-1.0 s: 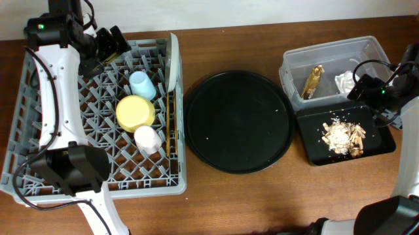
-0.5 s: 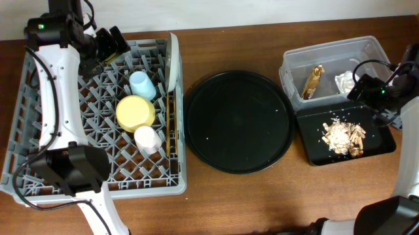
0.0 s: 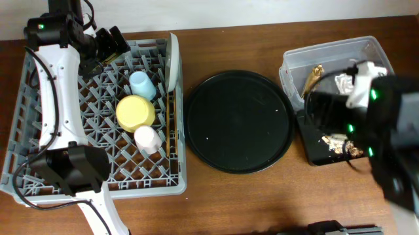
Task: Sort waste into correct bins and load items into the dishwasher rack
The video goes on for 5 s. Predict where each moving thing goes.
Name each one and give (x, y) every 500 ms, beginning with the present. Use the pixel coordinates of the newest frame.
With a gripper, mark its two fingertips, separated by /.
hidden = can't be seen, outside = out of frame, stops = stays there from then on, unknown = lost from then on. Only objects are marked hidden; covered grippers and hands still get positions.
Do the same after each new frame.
robot's left gripper: (103, 70)/(129, 49) (103, 70)/(129, 49) (103, 70)/(129, 49) (103, 70)/(129, 49) (102, 70)/(129, 49) (102, 70)/(129, 49) (85, 56)/(116, 34) (47, 128)/(89, 107) (84, 148)/(116, 136) (95, 148)/(125, 142) (100, 155)/(136, 152)
robot's right gripper: (307, 96)/(348, 100) (345, 114)/(399, 112) (302, 133)/(343, 126) (285, 144)/(319, 137) stops

